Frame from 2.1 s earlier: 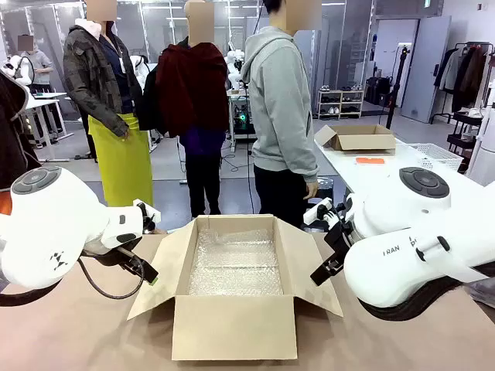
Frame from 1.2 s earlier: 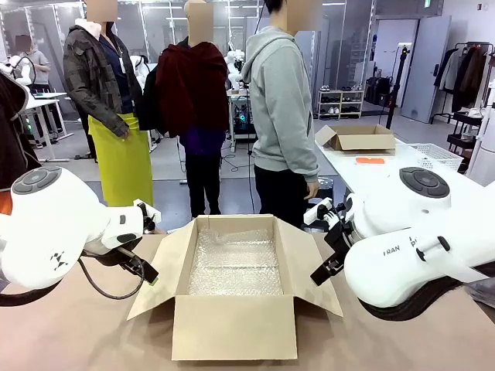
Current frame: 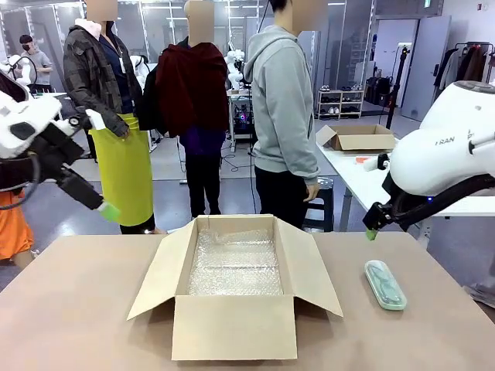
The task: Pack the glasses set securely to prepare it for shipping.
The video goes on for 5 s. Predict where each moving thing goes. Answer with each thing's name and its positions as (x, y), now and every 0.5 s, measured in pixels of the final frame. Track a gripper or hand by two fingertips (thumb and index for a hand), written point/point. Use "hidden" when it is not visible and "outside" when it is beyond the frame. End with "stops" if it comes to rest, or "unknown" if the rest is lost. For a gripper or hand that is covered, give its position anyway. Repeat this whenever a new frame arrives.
green glasses case: (385, 285) (385, 285) (385, 285) (385, 285) (385, 285) (385, 285) (385, 259) (374, 228) (318, 214) (259, 223) (250, 235)
pink glasses case: (370, 160) (370, 160) (370, 160) (368, 152) (366, 142) (364, 132) (358, 136) (353, 141) hidden hidden hidden
left gripper: (117, 216)/(114, 212) (101, 216)/(100, 212) stops
right gripper: (370, 238)/(403, 230) (374, 246)/(410, 242) (376, 255)/(413, 254) (374, 265)/(409, 263) (372, 275)/(404, 272) (369, 285)/(399, 280) (367, 262)/(395, 255) (357, 233)/(380, 225) (309, 226)/(318, 216) (257, 236)/(258, 223) (249, 247)/(250, 235)
hand on the left: (316, 196)/(305, 201) (313, 201)/(302, 206) (321, 203)/(309, 208) (352, 186)/(345, 192) (388, 165)/(387, 170) (424, 144)/(429, 149) (398, 130)/(404, 136) (365, 121)/(371, 127) outside outside (351, 114)/(356, 119)
hand on the right: outside outside (353, 149)/(360, 151) (355, 143)/(360, 148) (356, 135)/(360, 143) (357, 127)/(360, 138) (352, 132)/(352, 143) (347, 138)/(344, 148) outside outside outside

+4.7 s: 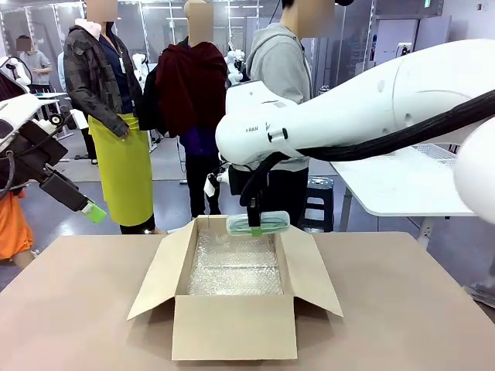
green glasses case: (258, 223) (244, 242) (245, 257) stops
pink glasses case: hidden hidden hidden hidden hidden hidden hidden hidden (292, 150) (304, 147) (314, 146)
right gripper: (256, 236)/(258, 223) (244, 255)/(244, 242) (243, 257)/(244, 239) (243, 254)/(244, 237) (244, 254)/(244, 236) (244, 254)/(244, 236) (256, 245)/(262, 229) (277, 230)/(291, 217) (298, 215)/(320, 205) (330, 212)/(361, 205) (343, 214)/(377, 207)
hand on the left: outside (351, 114)/(356, 119) (343, 122)/(347, 128) (343, 122)/(348, 128) (344, 121)/(349, 128) (339, 122)/(343, 128) (324, 128)/(328, 135) (307, 137)/(310, 145) (290, 147)/(292, 156) (297, 145)/(299, 156) (307, 144)/(309, 156)
hand on the right: outside outside outside outside outside outside outside outside (296, 150)/(287, 161) (307, 143)/(298, 158) (317, 139)/(308, 156)

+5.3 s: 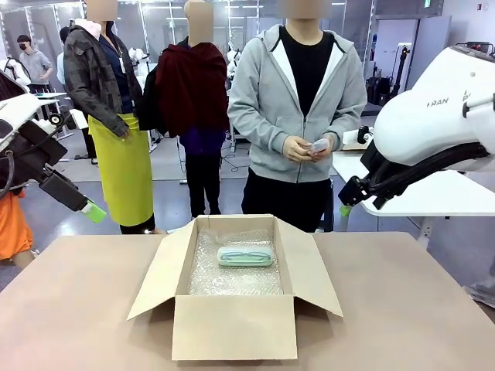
hand on the left: (311, 145)/(313, 157) (318, 143)/(320, 158) (323, 141)/(324, 159) (325, 139)/(325, 157) (321, 138)/(321, 156) (311, 138)/(313, 155) (307, 138)/(310, 156) (308, 139)/(310, 156) (309, 139)/(312, 157) stops

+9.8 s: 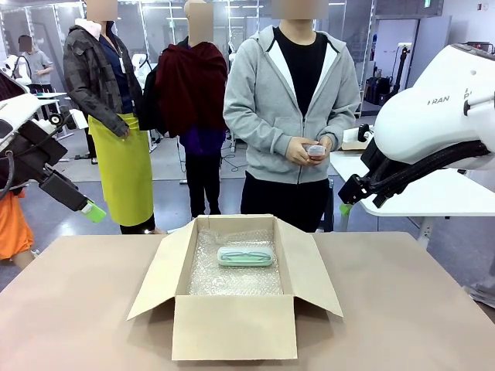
pink glasses case: (316, 151) (318, 151) (323, 153) (334, 155) (348, 164) (353, 207) (358, 250) (377, 271) (387, 277) stops
right gripper: (343, 214)/(376, 207) (343, 214)/(376, 207) (343, 214)/(376, 207) (343, 214)/(376, 207) (343, 214)/(376, 207) (343, 214)/(376, 207) (343, 214)/(376, 207) (343, 214)/(376, 207) (355, 218)/(390, 213) (372, 235)/(410, 233) (376, 257)/(417, 258)
hand on the left: (316, 142)/(314, 162) (318, 142)/(316, 162) (324, 143)/(321, 163) (334, 146)/(329, 164) (341, 156)/(340, 172) (347, 194)/(343, 208) (353, 231)/(345, 245) (362, 249)/(356, 259) (333, 226)/(326, 232) (315, 205)/(306, 210) (336, 191)/(330, 198)
hand on the right: (322, 141)/(312, 159) (324, 141)/(314, 159) (330, 144)/(320, 160) (339, 146)/(331, 163) (347, 148)/(346, 165) (341, 157)/(338, 169) (336, 165)/(331, 173) (333, 163)/(328, 171) (343, 156)/(340, 164) (353, 148)/(352, 156) (354, 145)/(355, 152)

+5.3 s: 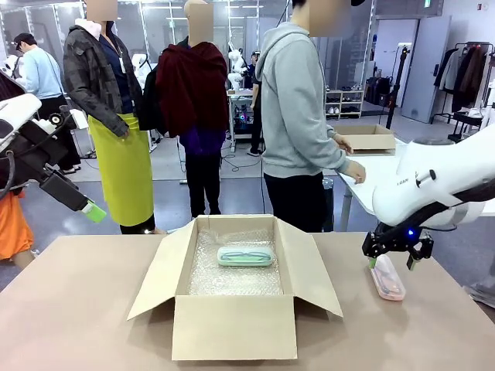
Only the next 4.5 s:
pink glasses case: (387, 277) (387, 277) (388, 277) (389, 271) (380, 237) (345, 217) (297, 217) (253, 239) (239, 265) (241, 281)
right gripper: (371, 267)/(411, 270) (371, 272)/(407, 273) (373, 276)/(404, 276) (374, 273)/(402, 271) (367, 243)/(390, 237) (337, 227)/(351, 216) (293, 227)/(300, 216) (250, 249)/(254, 237) (237, 276)/(239, 262) (238, 288)/(241, 270)
hand on the left: (362, 175)/(361, 183) (365, 175)/(369, 183) (365, 175)/(370, 183) (362, 175)/(367, 183) (352, 159)/(354, 168) (346, 138)/(349, 145) outside (382, 173)/(376, 184) (384, 181)/(379, 190) outside
hand on the right: (350, 145)/(352, 152) (347, 144)/(350, 151) (343, 142)/(347, 149) (340, 140)/(344, 147) (340, 139)/(342, 146) outside outside outside outside outside

